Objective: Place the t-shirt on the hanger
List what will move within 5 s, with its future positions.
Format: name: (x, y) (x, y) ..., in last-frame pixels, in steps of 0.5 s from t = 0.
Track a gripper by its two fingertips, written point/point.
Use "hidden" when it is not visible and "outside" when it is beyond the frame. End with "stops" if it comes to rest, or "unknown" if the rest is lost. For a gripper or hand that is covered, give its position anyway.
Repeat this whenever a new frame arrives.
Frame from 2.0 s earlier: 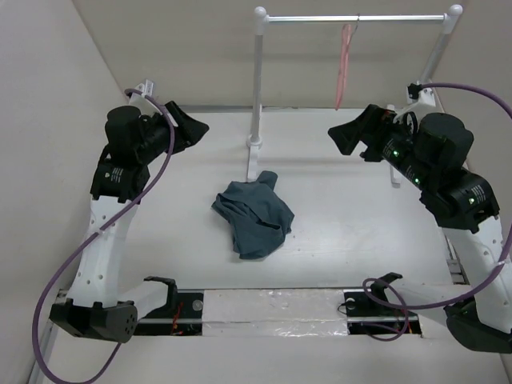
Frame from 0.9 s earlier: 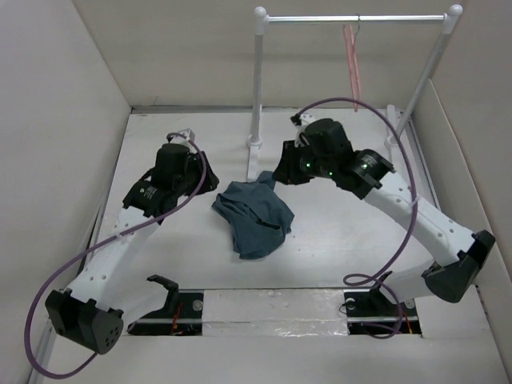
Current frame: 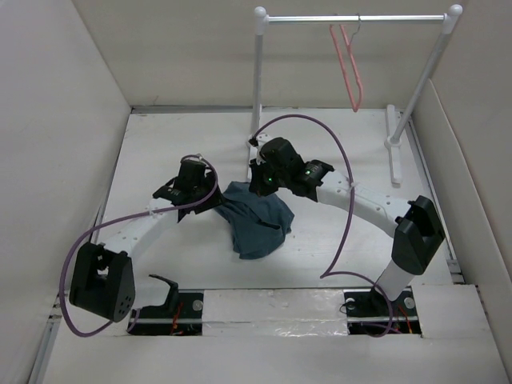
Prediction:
dark teal t-shirt: (255, 215) (255, 214) (251, 209) (251, 193) (255, 185) (257, 191) (257, 189) (251, 179) (253, 196) (251, 202) (252, 206)
robot's left gripper: (212, 205)/(224, 201) (219, 193)/(221, 192) (223, 168)/(225, 168) (220, 151)/(222, 150) (238, 150)/(244, 151) (241, 145)/(263, 154) (261, 147)/(263, 148) (227, 140)/(230, 141) (235, 164)/(237, 165) (245, 163)/(247, 163) (261, 172)/(263, 172)
robot's right gripper: (249, 190)/(249, 190) (243, 192)/(255, 186) (239, 189)/(254, 181) (252, 151)/(252, 151) (287, 131)/(287, 131) (277, 131)/(277, 131) (278, 129)/(278, 129) (277, 129)/(277, 129) (283, 154)/(283, 154) (289, 160)/(306, 159) (371, 44)/(374, 44)

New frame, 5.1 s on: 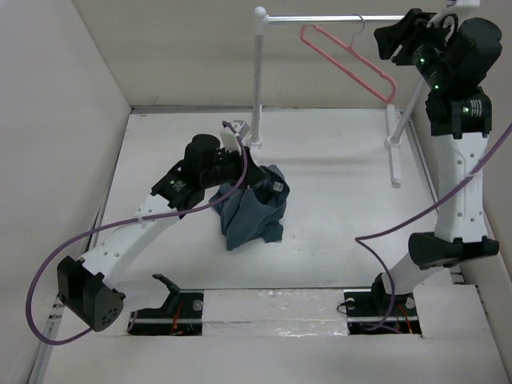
dark teal t-shirt: (252, 206) (254, 206) (254, 206) (253, 205) (253, 204) (254, 201) (254, 197) (253, 194) (252, 190) (252, 186) (251, 179)
pink hanger: (349, 58) (352, 59) (352, 58) (352, 53) (361, 47) (358, 83) (323, 158) (312, 174) (300, 189) (300, 187) (277, 176)
robot's left gripper: (264, 174)/(266, 175) (269, 171)/(271, 172) (268, 171)/(270, 172) (268, 171)/(270, 172) (262, 165)/(264, 166) (261, 159)/(263, 160) (263, 146)/(265, 146) (263, 135)/(265, 135) (266, 133)/(269, 133) (259, 122)/(261, 122) (270, 126)/(272, 127)
robot's right gripper: (374, 30)/(393, 31) (382, 57)/(408, 58) (359, 69)/(376, 68) (363, 69)/(363, 69) (370, 60)/(370, 60) (366, 96)/(366, 96) (341, 174)/(341, 174) (342, 202)/(342, 202) (314, 209)/(314, 209) (320, 199)/(320, 199) (295, 195)/(295, 195)

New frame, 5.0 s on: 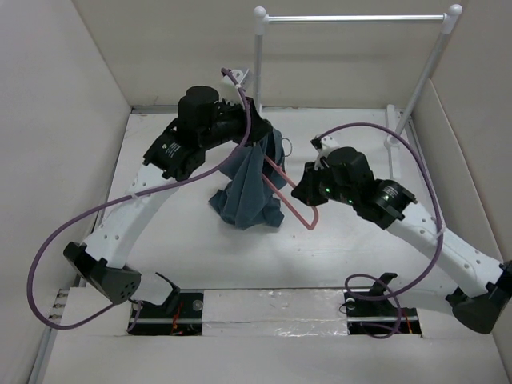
dark teal t-shirt: (250, 178) (250, 147) (248, 135) (247, 131) (247, 132) (244, 130) (238, 131) (240, 130) (241, 128) (241, 128) (244, 131)
pink hanger: (276, 175) (256, 116) (249, 98) (248, 94) (249, 94) (243, 92) (232, 93) (236, 94) (238, 92) (241, 93) (240, 88)
robot's left gripper: (271, 127)/(273, 127) (264, 128)/(266, 129) (247, 130)/(267, 138) (227, 69)/(250, 61) (242, 79)/(262, 67) (245, 65)/(251, 60) (237, 72)/(240, 69) (243, 72)/(246, 70) (248, 73)/(251, 71) (250, 74)/(254, 72) (250, 69)/(253, 67)
robot's right gripper: (292, 193)/(292, 193) (267, 137)/(267, 137) (261, 121)/(261, 121) (269, 120)/(269, 120) (266, 125)/(266, 125) (255, 117)/(255, 117) (243, 127)/(243, 127) (256, 134)/(273, 129) (280, 172)/(284, 170) (257, 182)/(264, 178) (273, 188)/(273, 188)

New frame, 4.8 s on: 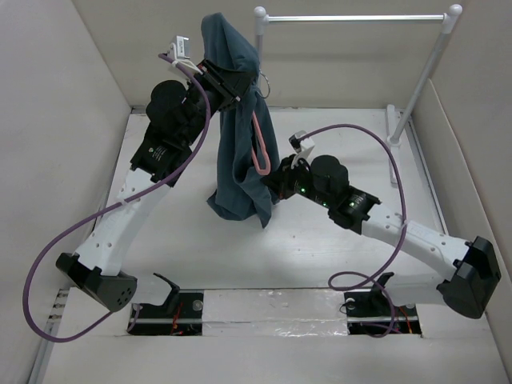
dark teal t-shirt: (241, 128) (247, 134) (255, 162) (250, 175) (248, 183) (248, 182) (252, 182) (252, 179) (253, 164) (251, 150) (245, 131)
pink hanger: (241, 93) (240, 82) (251, 116) (249, 141) (248, 155) (249, 153) (249, 156) (250, 156) (242, 130) (241, 104) (237, 81)
robot's left gripper: (250, 73)/(254, 71) (247, 65)/(251, 63) (258, 95)/(262, 94) (247, 122)/(250, 120) (253, 134)/(255, 132) (257, 132)/(258, 130) (256, 134)/(258, 132) (260, 138)/(261, 136) (247, 109)/(249, 107) (244, 83)/(246, 82) (234, 56)/(236, 54)
robot's right gripper: (261, 179)/(261, 179) (285, 197)/(285, 197) (282, 169)/(282, 169) (263, 204)/(281, 196) (257, 187)/(270, 182) (255, 180)/(257, 178) (266, 157)/(266, 157) (273, 126)/(273, 126) (285, 149)/(285, 149) (278, 134)/(278, 134) (268, 132)/(268, 132)

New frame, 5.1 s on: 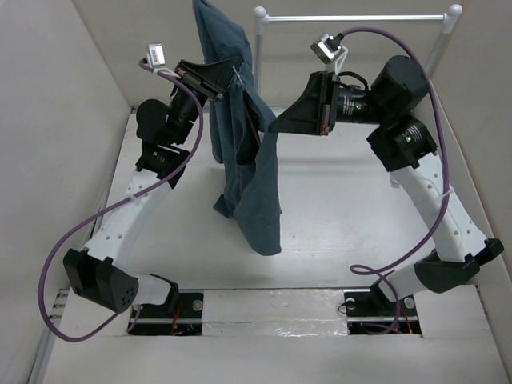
dark teal t-shirt: (243, 126) (254, 176) (255, 185) (255, 188) (255, 189) (260, 185) (265, 184) (269, 181) (267, 179) (258, 161) (279, 161)
pink hanger: (236, 76) (247, 138) (251, 146) (252, 149) (251, 149) (250, 148) (265, 153) (274, 153) (276, 153) (281, 156) (294, 139)
robot's left gripper: (235, 57)/(237, 56) (254, 129)/(255, 126) (259, 128)/(259, 125) (259, 131)/(259, 128) (258, 131)/(258, 128) (253, 132)/(254, 128) (205, 107)/(221, 90) (210, 117)/(221, 100) (214, 94)/(215, 93) (167, 40)/(168, 39) (165, 63)/(167, 61)
robot's right gripper: (270, 127)/(270, 127) (268, 132)/(268, 132) (266, 155)/(268, 156) (270, 159)/(285, 155) (250, 189)/(268, 181) (265, 182)/(267, 182) (285, 181)/(286, 180) (284, 181)/(286, 181) (287, 180)/(289, 180) (303, 182)/(304, 181) (323, 160)/(324, 160)

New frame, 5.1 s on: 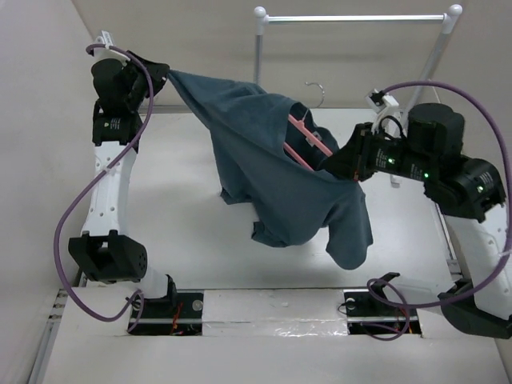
dark teal t-shirt: (283, 162) (288, 176) (287, 175) (280, 174) (270, 169) (262, 166) stops
pink hanger: (297, 136) (298, 135) (289, 129) (278, 129) (265, 133) (262, 134) (262, 138) (263, 142) (263, 143) (264, 140) (263, 136)
robot's left gripper: (165, 66)/(166, 65) (224, 75)/(242, 70) (259, 107)/(273, 95) (268, 103)/(275, 92) (266, 96)/(267, 93) (266, 101)/(268, 99) (268, 106)/(269, 104) (268, 112)/(269, 110) (270, 115)/(271, 112) (269, 105)/(269, 103) (267, 104)/(268, 101)
robot's right gripper: (321, 162)/(322, 162) (316, 155)/(317, 155) (305, 146)/(306, 146) (290, 149)/(291, 148) (273, 165)/(274, 165) (279, 157)/(300, 151) (272, 155)/(280, 154) (279, 131)/(279, 131) (270, 136)/(287, 138) (291, 172)/(292, 172) (282, 189)/(284, 188)

